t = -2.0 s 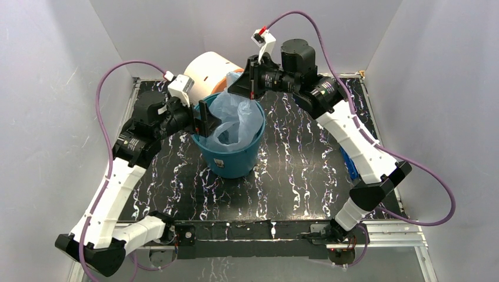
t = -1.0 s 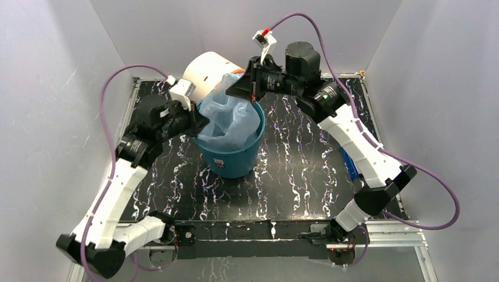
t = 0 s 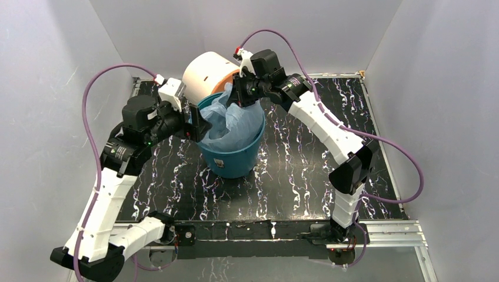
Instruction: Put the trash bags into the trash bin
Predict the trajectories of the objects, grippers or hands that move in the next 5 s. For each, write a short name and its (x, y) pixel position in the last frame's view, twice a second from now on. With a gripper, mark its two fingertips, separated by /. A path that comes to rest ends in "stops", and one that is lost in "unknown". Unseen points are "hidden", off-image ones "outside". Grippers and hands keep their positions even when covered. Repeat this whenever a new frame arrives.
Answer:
translucent blue trash bag: (232, 123) (232, 123) (233, 124) (234, 124) (233, 124) (231, 130) (226, 135) (235, 137) (253, 137) (268, 137) (268, 137)
teal trash bin: (228, 136) (228, 136) (228, 136) (228, 136) (228, 136) (228, 136) (228, 136) (238, 137) (255, 139) (269, 141) (269, 141)
robot's left gripper: (192, 116)/(212, 124) (214, 117)/(228, 128) (231, 125)/(240, 130) (224, 132)/(225, 133) (211, 129)/(231, 139) (189, 121)/(215, 130) (159, 119)/(187, 117) (188, 125)/(205, 126) (212, 132)/(224, 133) (226, 135)/(242, 140) (223, 121)/(240, 130)
robot's right gripper: (228, 104)/(228, 104) (228, 103)/(228, 103) (226, 100)/(226, 100) (225, 98)/(225, 98) (228, 111)/(228, 111) (225, 131)/(225, 131) (231, 143)/(231, 143) (247, 146)/(247, 146) (263, 132)/(263, 132) (261, 119)/(261, 119) (263, 118)/(263, 118)

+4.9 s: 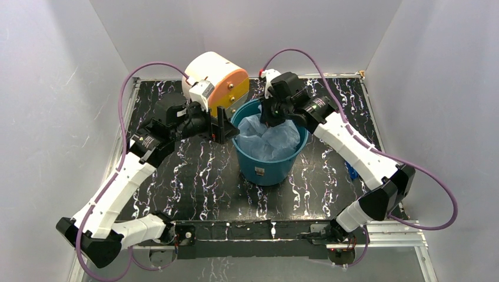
robot's left gripper: (222, 123)/(240, 130) (235, 109)/(249, 126) (251, 111)/(259, 128) (256, 119)/(263, 132) (253, 120)/(254, 122) (251, 135)/(252, 136) (243, 127)/(253, 138) (253, 124)/(262, 135) (262, 126)/(263, 127) (253, 120)/(255, 122) (254, 122)/(264, 132)
robot's right gripper: (262, 119)/(262, 119) (265, 116)/(265, 116) (264, 112)/(264, 112) (263, 112)/(263, 112) (262, 112)/(262, 112) (268, 106)/(271, 106) (258, 107)/(258, 107) (254, 109)/(254, 109) (257, 109)/(258, 109) (259, 111)/(263, 111) (259, 109)/(259, 109)

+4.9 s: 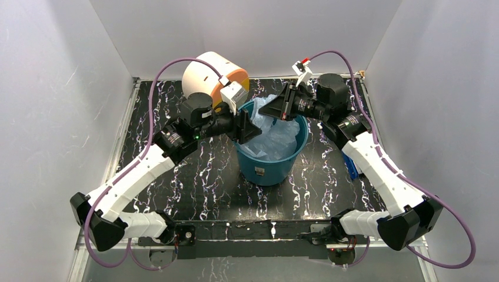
robot's left gripper: (254, 123)/(262, 130) (261, 121)/(270, 131) (262, 119)/(268, 127) (262, 120)/(263, 120) (251, 113)/(252, 114) (255, 116)/(256, 116) (256, 114)/(257, 114) (245, 108)/(246, 109) (224, 113)/(226, 113) (216, 125)/(218, 126) (217, 146)/(218, 146)
robot's right gripper: (259, 109)/(260, 109) (259, 109)/(259, 109) (258, 108)/(258, 108) (258, 107)/(258, 107) (269, 109)/(269, 109) (258, 109)/(262, 109) (256, 111)/(258, 111) (262, 110)/(262, 110) (296, 105)/(296, 105) (322, 122)/(322, 122) (310, 155)/(310, 155)

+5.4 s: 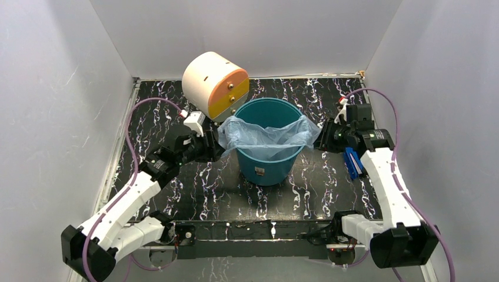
robot's left gripper: (213, 149)/(224, 149) (182, 129)/(204, 130) (217, 104)/(235, 119) (225, 118)/(233, 126) (227, 121)/(229, 123) (225, 117)/(227, 118) (222, 106)/(234, 116) (226, 113)/(237, 124) (231, 118)/(233, 120) (231, 117)/(232, 117) (231, 113)/(232, 114)
robot's right gripper: (313, 145)/(319, 147) (331, 120)/(344, 123) (313, 108)/(328, 106) (307, 113)/(317, 108) (304, 114)/(311, 111) (305, 113)/(313, 109) (297, 111)/(306, 105) (297, 114)/(304, 109) (303, 111)/(306, 108) (294, 110)/(304, 102) (296, 115)/(304, 110)

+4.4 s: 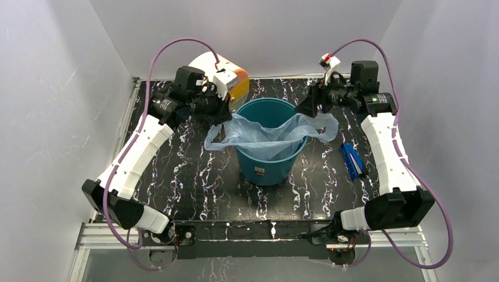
translucent blue trash bag: (271, 136) (270, 136) (269, 136) (269, 136) (269, 135) (269, 132) (270, 128) stops
robot's left gripper: (232, 117)/(232, 117) (231, 113)/(231, 114) (231, 113)/(232, 114) (231, 113)/(232, 114) (230, 111)/(231, 112) (226, 110)/(227, 111) (220, 106)/(221, 106) (220, 103)/(221, 103) (224, 114)/(224, 114) (223, 117)/(224, 117) (223, 118)/(225, 119)
robot's right gripper: (294, 108)/(305, 101) (295, 115)/(305, 109) (297, 113)/(306, 107) (294, 115)/(302, 109) (298, 116)/(301, 114) (302, 115)/(302, 115) (309, 106)/(309, 106) (308, 102)/(308, 102) (307, 110)/(307, 110) (313, 118)/(313, 118) (318, 108)/(322, 108)

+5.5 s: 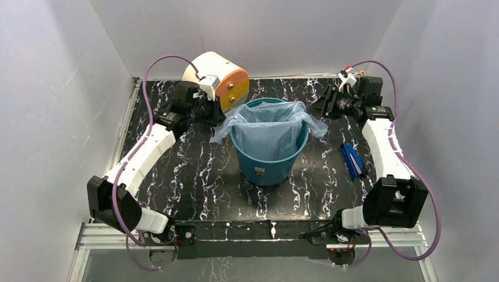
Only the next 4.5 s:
robot's left gripper: (224, 118)/(226, 119) (224, 117)/(226, 118) (224, 115)/(225, 115) (226, 111)/(227, 111) (226, 106)/(227, 107) (226, 107)/(227, 107) (223, 104)/(224, 104) (219, 108)/(220, 108) (222, 121)/(223, 121) (224, 110)/(225, 110)
robot's right gripper: (306, 109)/(312, 111) (309, 112)/(309, 112) (311, 110)/(315, 111) (311, 101)/(320, 100) (304, 99)/(312, 94) (304, 103)/(305, 102) (309, 94)/(309, 94) (312, 100)/(312, 100) (312, 114)/(312, 114) (326, 87)/(337, 90)

